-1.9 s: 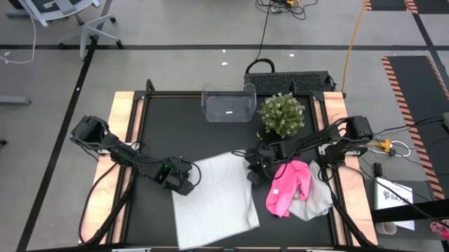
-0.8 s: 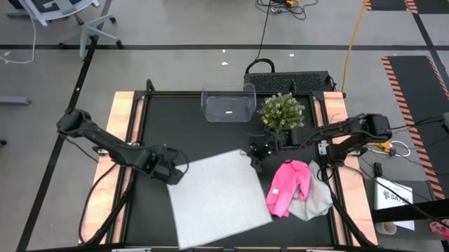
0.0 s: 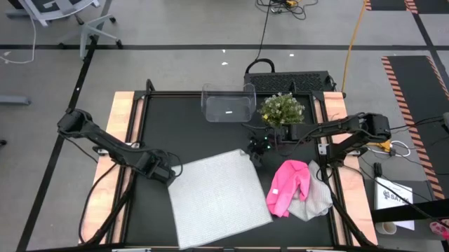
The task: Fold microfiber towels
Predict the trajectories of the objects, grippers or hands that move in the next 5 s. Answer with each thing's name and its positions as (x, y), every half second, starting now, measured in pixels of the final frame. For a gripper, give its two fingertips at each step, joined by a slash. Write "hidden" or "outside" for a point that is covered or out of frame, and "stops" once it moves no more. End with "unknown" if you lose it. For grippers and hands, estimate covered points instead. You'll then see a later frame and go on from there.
white waffle microfiber towel: (217, 198) (217, 198) (217, 198) (217, 198) (216, 197) (215, 195) (212, 188) (211, 179) (212, 178) (213, 185) (214, 191)
left gripper: (170, 183)/(170, 171) (172, 181)/(172, 173) (173, 179)/(172, 175) (173, 179)/(172, 176) (173, 178)/(172, 176) (172, 176)/(172, 174) (170, 166)/(170, 163) (170, 158)/(170, 155) (171, 157)/(171, 154) (171, 178)/(171, 175) (171, 199)/(171, 197)
right gripper: (255, 164)/(249, 151) (251, 164)/(246, 152) (250, 163)/(245, 152) (250, 163)/(245, 154) (248, 161)/(246, 155) (246, 158)/(245, 155) (243, 152)/(241, 149) (243, 148)/(242, 145) (249, 151)/(248, 148) (254, 171)/(253, 168) (259, 190)/(258, 187)

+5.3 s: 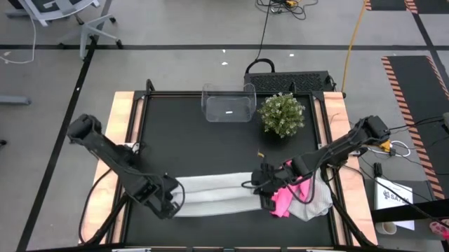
white waffle microfiber towel: (214, 195) (214, 195) (214, 195) (214, 195) (214, 196) (214, 197) (213, 198) (213, 195) (210, 181) stops
left gripper: (171, 212)/(170, 209) (172, 213)/(172, 209) (173, 213)/(173, 208) (176, 209)/(181, 198) (173, 220)/(178, 209) (170, 223)/(175, 212) (177, 212)/(180, 202) (179, 207)/(180, 199) (182, 191)/(183, 182) (181, 184)/(182, 174) (178, 180)/(179, 170)
right gripper: (262, 202)/(261, 199) (263, 202)/(260, 197) (263, 203)/(260, 196) (263, 202)/(257, 191) (265, 209)/(256, 198) (264, 210)/(255, 200) (256, 200)/(250, 190) (254, 197)/(250, 188) (251, 182)/(247, 172) (254, 175)/(248, 164) (256, 167)/(250, 156)

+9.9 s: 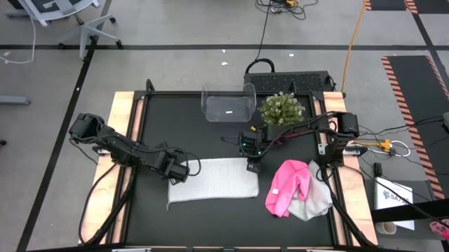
white waffle microfiber towel: (213, 180) (213, 180) (208, 178) (208, 178) (208, 178) (209, 177) (209, 177) (211, 174) (213, 171) stops
left gripper: (175, 182)/(177, 170) (174, 186)/(176, 175) (167, 182)/(170, 172) (170, 183)/(173, 172) (169, 188)/(171, 176) (174, 188)/(175, 180) stops
right gripper: (253, 169)/(250, 158) (253, 169)/(250, 158) (251, 169)/(249, 158) (251, 169)/(249, 158) (253, 169)/(250, 158) (250, 176)/(246, 166) (250, 190)/(248, 181) (253, 181)/(251, 172) (253, 171)/(250, 162) (252, 166)/(250, 156) (250, 158)/(248, 147)

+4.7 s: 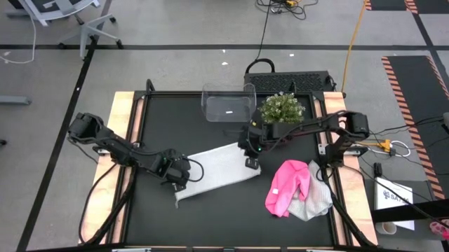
left gripper: (180, 188)/(177, 178) (180, 190)/(176, 179) (180, 190)/(176, 179) (180, 190)/(176, 179) (180, 190)/(176, 179) (180, 190)/(176, 179) (180, 190)/(176, 179) (179, 192)/(176, 180) (177, 196)/(174, 184) (178, 200)/(176, 186) (180, 199)/(178, 189)
right gripper: (251, 164)/(249, 153) (250, 154)/(248, 143) (250, 153)/(248, 143) (253, 155)/(250, 143) (252, 154)/(249, 143) (250, 154)/(248, 143) (250, 154)/(248, 143) (250, 154)/(248, 143) (251, 154)/(249, 143) (255, 154)/(252, 143) (255, 155)/(253, 145)

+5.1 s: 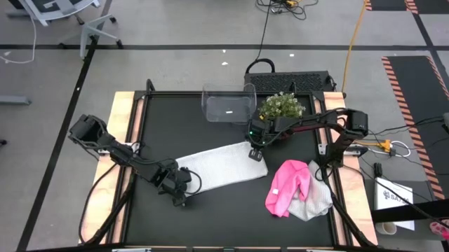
white waffle microfiber towel: (220, 169) (220, 171) (219, 171) (217, 170) (214, 170) (211, 170) (209, 171) stops
left gripper: (180, 199)/(178, 189) (181, 197)/(179, 193) (184, 196)/(183, 192) (187, 194)/(187, 191) (191, 193)/(191, 191) (196, 193)/(195, 190) (191, 196)/(189, 188) (182, 201)/(180, 189) (183, 199)/(181, 187) (189, 191)/(186, 180) (194, 182)/(191, 172)
right gripper: (255, 155)/(253, 146) (254, 152)/(252, 148) (248, 154)/(246, 150) (241, 156)/(238, 152) (227, 160)/(224, 156) (212, 166)/(209, 162) (209, 169)/(204, 164) (215, 174)/(199, 163) (216, 174)/(199, 164) (222, 177)/(210, 167) (227, 180)/(221, 169)

